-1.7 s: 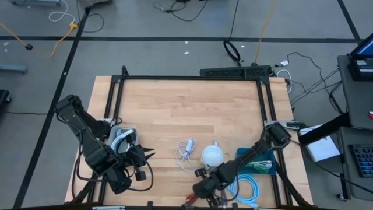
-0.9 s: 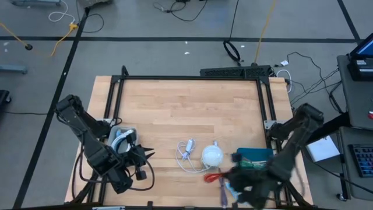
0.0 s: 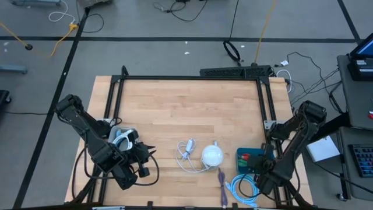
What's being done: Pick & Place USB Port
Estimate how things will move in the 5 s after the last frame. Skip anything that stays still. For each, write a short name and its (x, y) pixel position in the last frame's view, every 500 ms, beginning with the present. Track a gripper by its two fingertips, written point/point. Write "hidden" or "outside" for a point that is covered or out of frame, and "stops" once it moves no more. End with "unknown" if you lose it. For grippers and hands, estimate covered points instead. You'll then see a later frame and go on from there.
coiled light blue cable: (243, 189) (243, 189) (243, 189) (243, 189) (243, 189) (243, 190) (242, 192) (239, 196) (237, 189) (227, 196) (211, 179)
purple cable: (223, 188) (223, 188) (223, 188) (223, 188) (223, 188) (222, 188) (222, 188) (219, 192) (216, 194) stops
robot's left gripper: (156, 147)/(157, 150) (156, 147)/(157, 150) (156, 146)/(157, 149) (156, 146)/(157, 149) (156, 146)/(157, 149) (158, 148)/(159, 152) (158, 149)/(158, 152) (158, 151)/(158, 154) (158, 149)/(159, 152) (160, 141)/(161, 144) (158, 130)/(160, 132)
robot's right gripper: (258, 158)/(258, 158) (257, 157)/(257, 156) (256, 159)/(257, 155) (236, 196)/(237, 189) (265, 197)/(271, 191) (252, 195)/(261, 190) (248, 193)/(255, 189) (252, 189)/(253, 188) (249, 182)/(249, 182) (238, 191)/(238, 191) (221, 168)/(221, 168)

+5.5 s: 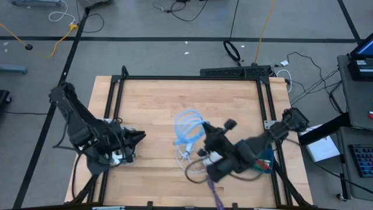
coiled light blue cable: (189, 127) (186, 127) (186, 129) (187, 131) (192, 137) (194, 137) (191, 132) (189, 128) (186, 125) (161, 114) (130, 128)
robot's left gripper: (146, 132)/(147, 134) (143, 117)/(143, 117) (119, 93)/(119, 94) (150, 115)/(156, 123) (180, 128)/(183, 142) (182, 136)/(182, 153) (184, 129)/(186, 145) (187, 128)/(190, 143) (186, 133)/(186, 135) (158, 119)/(159, 120) (129, 138)/(130, 139)
robot's right gripper: (204, 123)/(204, 123) (198, 122)/(198, 122) (198, 125)/(198, 125) (198, 125)/(198, 125) (205, 131)/(205, 131) (205, 125)/(205, 125) (201, 123)/(201, 123) (199, 119)/(199, 119) (199, 121)/(199, 121) (192, 141)/(195, 135) (193, 140)/(197, 132)

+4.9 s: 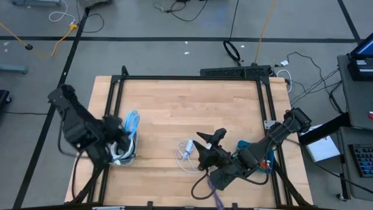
coiled light blue cable: (131, 125) (126, 139) (125, 143) (125, 141) (126, 139) (127, 138) (127, 137) (128, 135) (129, 132) (130, 125) (130, 116)
gray bin: (121, 146) (121, 145) (122, 143) (123, 140) (124, 137) (125, 136) (125, 135) (126, 134) (127, 131) (128, 124) (129, 117)
robot's left gripper: (131, 131)/(132, 131) (119, 155)/(120, 156) (119, 155)/(120, 156) (117, 147)/(118, 148) (120, 144)/(121, 145) (119, 142)/(123, 145) (124, 134)/(130, 139) (126, 136)/(127, 137) (128, 133)/(129, 134) (133, 122)/(133, 123) (134, 108)/(135, 109)
robot's right gripper: (193, 140)/(197, 133) (193, 134)/(197, 128) (191, 133)/(194, 127) (189, 134)/(192, 128) stops

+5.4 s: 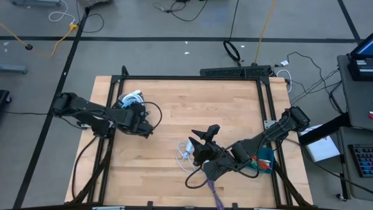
robot's left gripper: (130, 109)/(131, 109) (129, 108)/(134, 112) (131, 107)/(133, 108) (124, 122)/(124, 122) (122, 122)/(122, 122) (125, 119)/(126, 119) (131, 120)/(131, 120) (126, 118)/(126, 118) (128, 117)/(128, 117) (133, 118)/(133, 118) (133, 118)/(133, 118)

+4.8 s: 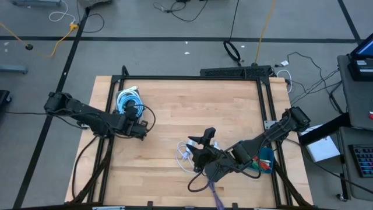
purple cable: (215, 194) (215, 194) (215, 194) (215, 194) (215, 194) hidden hidden hidden hidden (256, 160) (256, 163)
robot's left gripper: (133, 118)/(133, 118) (129, 110)/(129, 110) (139, 106)/(139, 106) (168, 129)/(168, 129) (162, 163)/(162, 163) (161, 164)/(161, 164) (160, 165)/(160, 165) (159, 165)/(159, 165) (158, 163)/(159, 163) stops
robot's right gripper: (186, 143)/(188, 137) (186, 144)/(188, 137) (185, 148)/(186, 141) (189, 160)/(190, 153) (212, 201)/(211, 192) (216, 195)/(220, 189) (216, 198)/(219, 193) (220, 195)/(220, 195) (255, 181)/(255, 181) (261, 157)/(261, 156) (259, 162)/(259, 161)

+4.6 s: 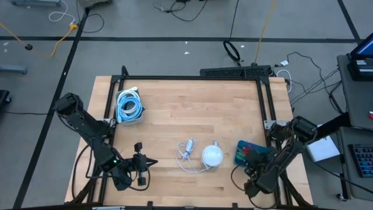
red cable: (256, 159) (256, 162) (256, 162) (256, 162) (256, 162) (256, 163) (256, 163) (256, 163) (255, 170) (252, 181) (252, 184)
purple cable: (256, 160) (256, 164) (256, 165) (256, 166) (256, 166) (255, 166) (255, 166) (255, 166) (254, 174) (251, 186) (251, 188)
teal bin: (254, 157) (255, 163) (255, 164) (255, 164) (255, 164) (255, 164) (255, 164) (256, 165) (254, 173) (251, 186) (251, 188)
robot's right gripper: (262, 155)/(262, 154) (259, 164)/(260, 163) (248, 163)/(250, 159) (245, 139)/(245, 138) (257, 134)/(257, 134) (260, 141)/(260, 141) (258, 144)/(258, 144) (256, 148)/(256, 148) (252, 156)/(252, 156) (251, 157)/(251, 157) (249, 170)/(249, 170)

